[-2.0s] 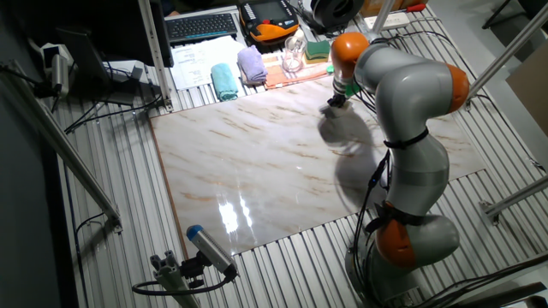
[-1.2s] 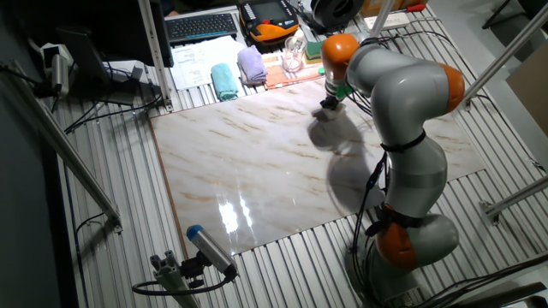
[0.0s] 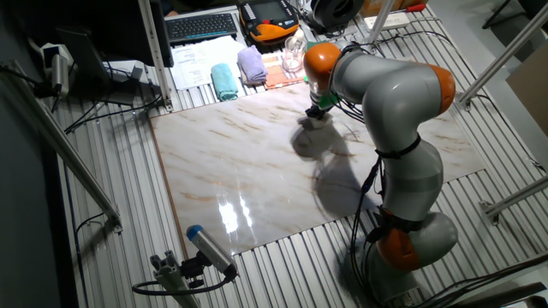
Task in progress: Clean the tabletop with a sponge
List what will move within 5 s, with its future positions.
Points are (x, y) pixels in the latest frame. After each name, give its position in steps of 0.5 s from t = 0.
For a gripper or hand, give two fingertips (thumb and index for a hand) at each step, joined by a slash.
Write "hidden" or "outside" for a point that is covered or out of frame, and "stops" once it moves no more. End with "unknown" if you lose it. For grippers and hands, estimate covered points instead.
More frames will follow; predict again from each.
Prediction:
pale sponge: (317, 121) (314, 125) (312, 128) (309, 132) (307, 134) stops
gripper: (318, 116)/(319, 115) (314, 118)/(315, 118) (312, 123)/(313, 122) (310, 125)/(310, 125) (307, 127)/(308, 127) (305, 131)/(306, 131) (304, 133)/(305, 133) stops

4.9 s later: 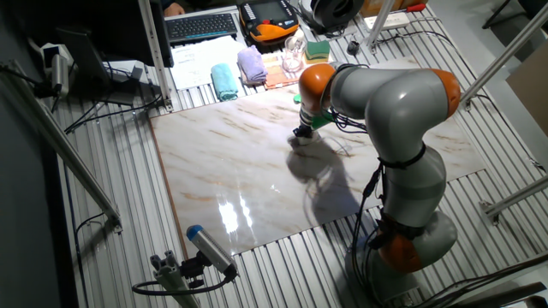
pale sponge: (307, 139) (308, 139) (309, 138) (308, 137) (305, 137) (301, 138) (297, 141) (293, 143) (285, 146) (279, 149) (275, 152)
gripper: (305, 136)/(305, 136) (308, 136)/(309, 135) (307, 133)/(308, 133) (307, 131)/(308, 131) (304, 131)/(305, 131) (301, 132)/(302, 132) (298, 134)/(298, 134) (293, 136)/(294, 136) (287, 139)/(287, 139) (281, 143)/(282, 143) (274, 148)/(274, 148)

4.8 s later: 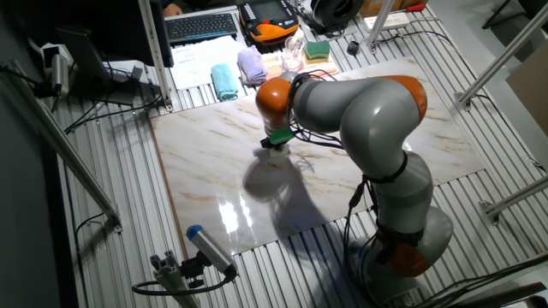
pale sponge: (276, 151) (274, 153) (282, 148) (294, 142) (303, 139) stops
human hand: (182, 12)/(174, 15) (182, 12)/(174, 15) (182, 12)/(174, 15) (183, 12)/(174, 15) (183, 12)/(175, 15) (183, 12)/(175, 15) (183, 12)/(175, 15) (184, 12)/(175, 15) (185, 11)/(176, 15) (194, 11)/(187, 16) (204, 11)/(200, 17)
gripper: (276, 146)/(277, 146) (273, 149)/(273, 149) (281, 142)/(282, 142) (292, 138)/(292, 137) (303, 133)/(304, 133) (303, 131)/(303, 131) (303, 130)/(304, 130) (302, 130)/(304, 129) (300, 129)/(307, 128) stops

